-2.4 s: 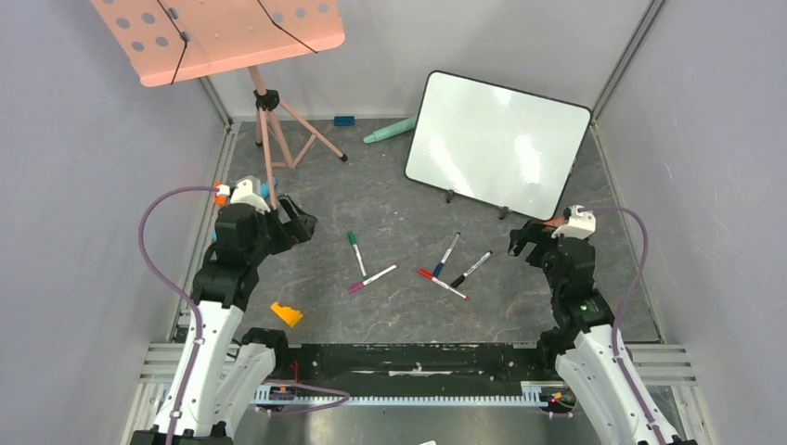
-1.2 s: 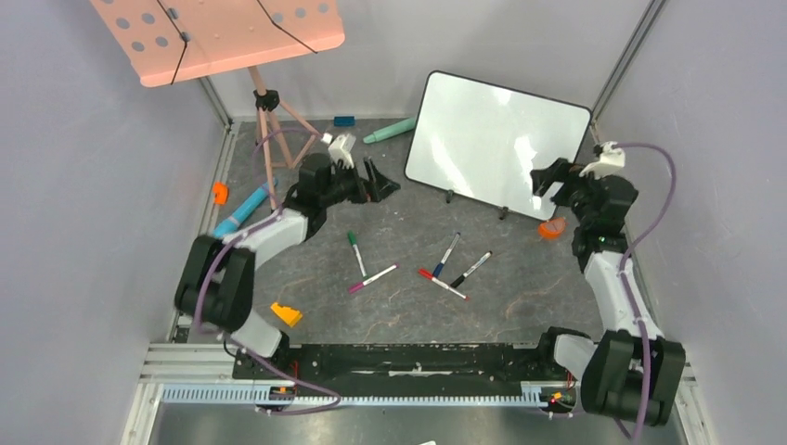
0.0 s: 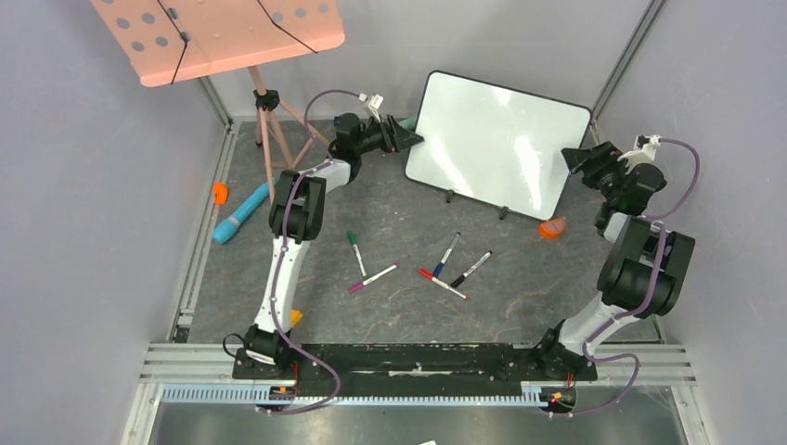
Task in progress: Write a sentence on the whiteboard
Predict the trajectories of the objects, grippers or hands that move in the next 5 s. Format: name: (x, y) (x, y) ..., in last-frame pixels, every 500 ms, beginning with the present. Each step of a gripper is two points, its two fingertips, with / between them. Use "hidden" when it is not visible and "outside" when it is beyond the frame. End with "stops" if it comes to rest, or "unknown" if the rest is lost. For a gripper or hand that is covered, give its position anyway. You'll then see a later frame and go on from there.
whiteboard: (496, 144) (496, 144) (492, 148) (481, 157) (464, 171) (448, 185) (437, 197) (431, 198) stops
robot's left gripper: (412, 138)/(423, 139) (420, 141)/(425, 141) (418, 150)/(420, 150) (406, 160)/(408, 161) (383, 176)/(386, 177) (372, 196)/(376, 198) (360, 210)/(367, 212) (350, 207)/(364, 212) stops
robot's right gripper: (565, 150)/(580, 160) (562, 153)/(570, 159) (563, 158)/(566, 160) (552, 163)/(556, 165) (531, 173)/(535, 174) (523, 186)/(528, 187) (514, 195)/(519, 196) (491, 206)/(511, 204) (504, 209)/(528, 212) (506, 217)/(516, 218) (504, 210)/(507, 210)

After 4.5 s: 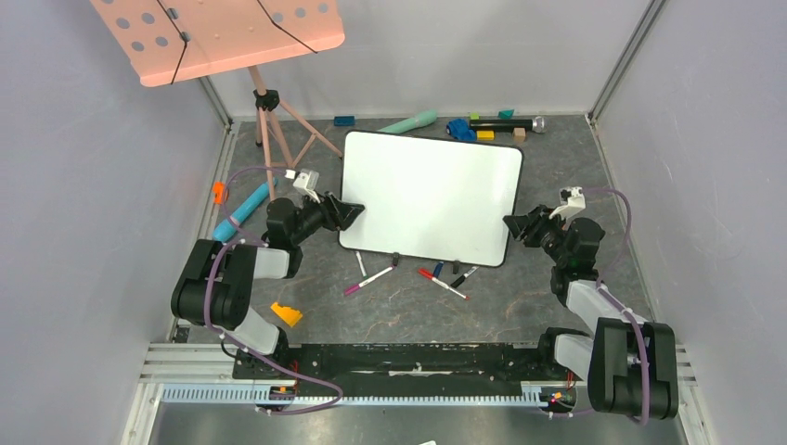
robot's left gripper: (349, 202)/(363, 206) (348, 205)/(360, 208) (343, 210)/(355, 213) (332, 212)/(351, 214) (307, 210)/(335, 208) (281, 227)/(304, 214) (298, 254)/(321, 239) (316, 256)/(336, 242) (332, 269)/(353, 260) (347, 261)/(368, 256) (345, 271)/(365, 265)
robot's right gripper: (506, 217)/(515, 217) (504, 209)/(507, 209) (498, 204)/(500, 204) (486, 203)/(510, 205) (506, 199)/(537, 205) (516, 211)/(548, 220) (520, 232)/(554, 241) (518, 238)/(551, 247) (501, 246)/(532, 247) (495, 243)/(525, 242) (495, 242)/(526, 240)

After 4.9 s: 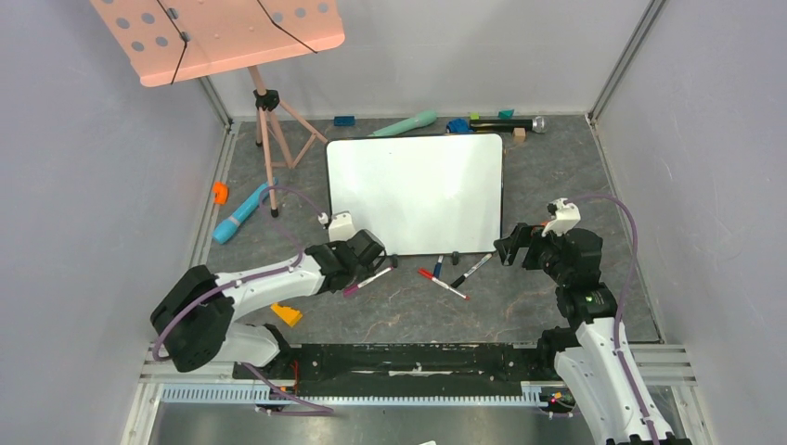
green marker with white barrel: hidden hidden hidden hidden (353, 229) (392, 232) (407, 231) (401, 231) (403, 234) (408, 247) (415, 269)
green marker cap: hidden hidden hidden hidden (350, 207) (393, 209) (410, 208) (403, 207) (403, 211) (403, 227) (404, 252)
robot's left gripper: (345, 271)/(365, 266) (352, 269)/(365, 265) (345, 270)/(347, 269) (322, 281)/(324, 280) (343, 250)/(344, 249) (394, 253)/(395, 253) (406, 251)/(406, 252) (400, 250)/(401, 251) (405, 255)/(406, 256) (396, 248)/(403, 258) (396, 246)/(404, 251)
robot's right gripper: (495, 242)/(526, 240) (496, 241)/(527, 239) (497, 239)/(529, 237) (497, 236)/(529, 234) (483, 235)/(510, 229) (432, 243)/(449, 228) (411, 235)/(420, 227) (416, 229)/(425, 221) (401, 238)/(403, 235) (406, 237)/(406, 237) (414, 274)/(414, 274)

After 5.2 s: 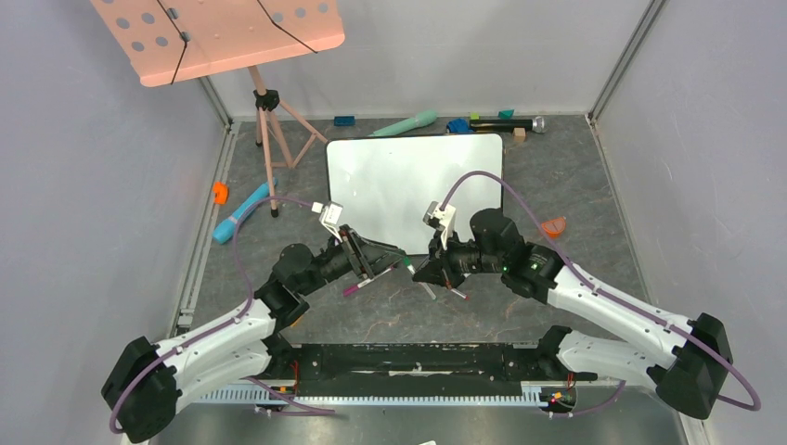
green marker with white barrel: (417, 277) (416, 278) (416, 278) (409, 252) (409, 238) (415, 234) stops
green marker cap: (405, 261) (403, 261) (403, 261) (395, 240) (392, 227) (397, 223) stops
robot's left gripper: (397, 247)/(404, 251) (403, 252)/(405, 253) (405, 253)/(405, 253) (389, 228)/(389, 228) (389, 218)/(389, 218) (394, 214)/(394, 214) stops
robot's right gripper: (414, 275)/(414, 275) (412, 276)/(412, 276) (410, 279)/(413, 274) (414, 262)/(430, 242) (418, 243)/(422, 233) (417, 241)/(422, 232) (414, 240)/(417, 234) stops

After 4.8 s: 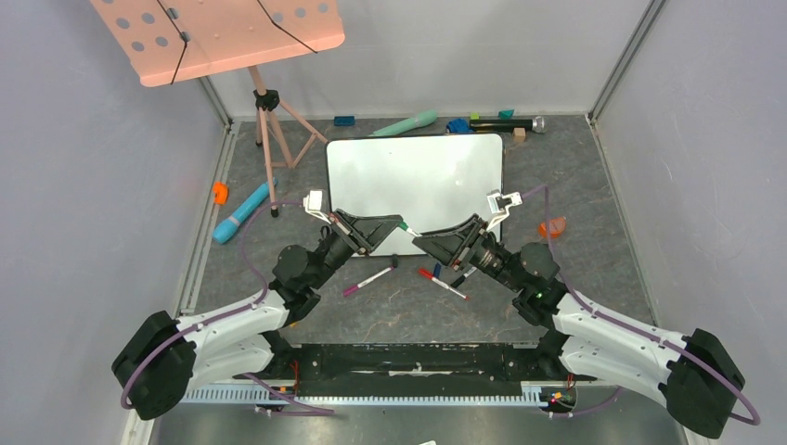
green marker with white barrel: (418, 237) (418, 237) (431, 243) (445, 248) (452, 251) stops
green marker cap: (402, 225) (401, 224) (369, 241) (336, 259) hidden hidden hidden (304, 286) stops
robot's left gripper: (400, 216)/(400, 216) (400, 215)/(400, 215) (361, 210)/(361, 210) (340, 241)/(340, 241) (305, 274)/(305, 274) (306, 276)/(306, 275) (302, 268)/(311, 261) (299, 254)/(327, 240) (312, 243)/(340, 235) (325, 243)/(352, 244) (325, 245)/(351, 248)
robot's right gripper: (414, 238)/(416, 235) (414, 236)/(415, 236) (432, 248)/(432, 247) (449, 254)/(450, 253) (451, 253)/(453, 252) stops

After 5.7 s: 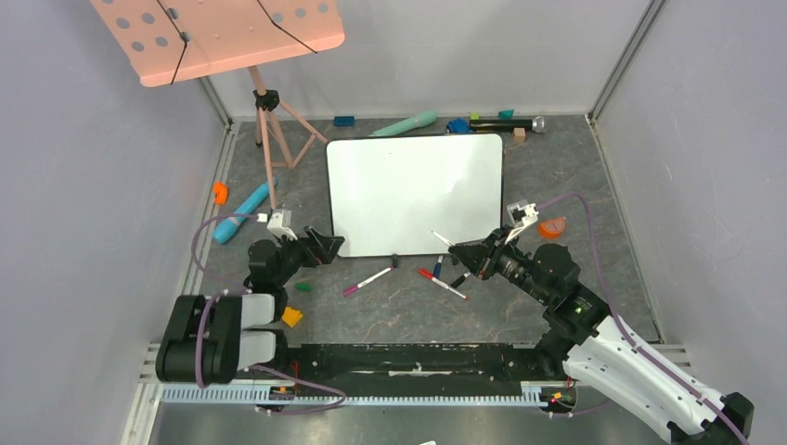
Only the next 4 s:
robot's left gripper: (320, 238)/(341, 237) (333, 221)/(348, 225) (337, 217)/(351, 222) (340, 213)/(353, 218) (344, 209)/(357, 216) (351, 213)/(363, 222) (357, 209)/(365, 217) (361, 211)/(368, 220) (365, 220)/(370, 230)

